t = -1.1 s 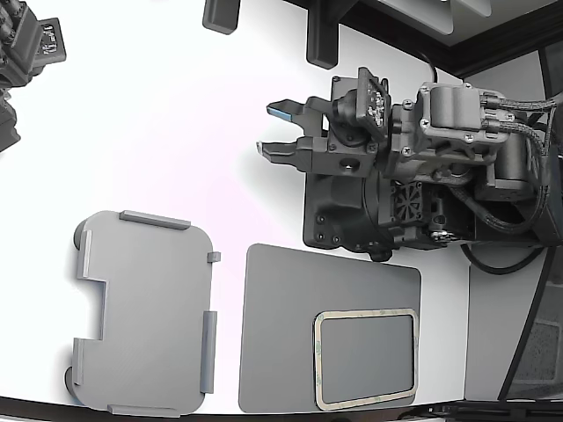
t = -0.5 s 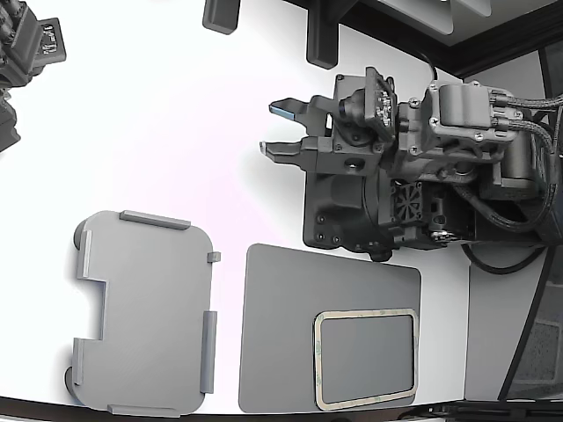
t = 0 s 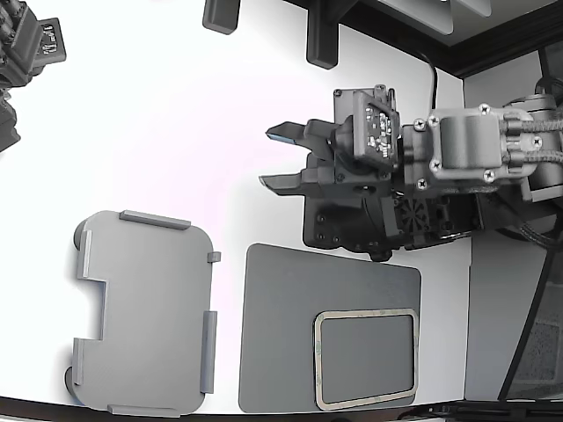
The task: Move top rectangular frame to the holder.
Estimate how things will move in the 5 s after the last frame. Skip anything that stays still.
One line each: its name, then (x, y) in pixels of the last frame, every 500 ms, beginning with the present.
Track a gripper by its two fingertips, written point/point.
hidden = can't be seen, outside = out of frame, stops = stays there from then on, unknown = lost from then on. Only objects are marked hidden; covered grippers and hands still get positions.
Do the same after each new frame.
rectangular frame with beige adhesive backing: (367, 359) (367, 359) (367, 359) (367, 359) (367, 359) (367, 359) (367, 359) (367, 359) (368, 366) (362, 388) (284, 397)
right gripper: (266, 134)/(259, 178) (279, 238)/(274, 286) (336, 298)/(334, 338) (353, 307)/(353, 341) (352, 304)/(352, 336) (351, 300)/(351, 331) (350, 301)/(350, 324) (348, 308)/(348, 317) (348, 316)/(347, 323) (342, 333)/(340, 340) (301, 324)/(298, 329)

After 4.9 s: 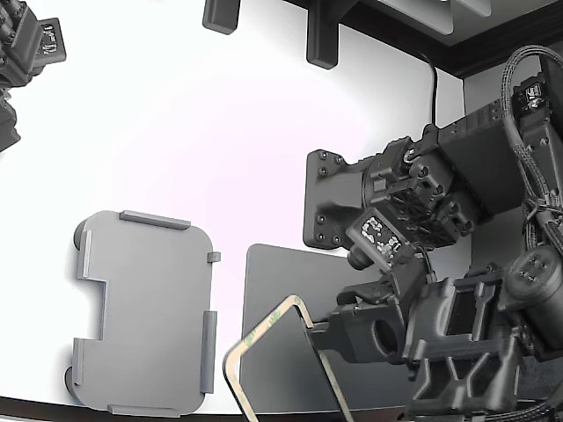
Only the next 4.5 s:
rectangular frame with beige adhesive backing: (299, 404) (185, 350) (173, 337) (161, 324) (152, 312) (148, 310) stops
right gripper: (311, 327)/(308, 332) (235, 307)/(232, 310) (223, 296)/(221, 300) (212, 285)/(209, 289) (202, 276)/(199, 280) (199, 275)/(196, 279) (202, 260)/(194, 261) (217, 217)/(203, 221) (242, 164)/(229, 184) (266, 112)/(254, 146)

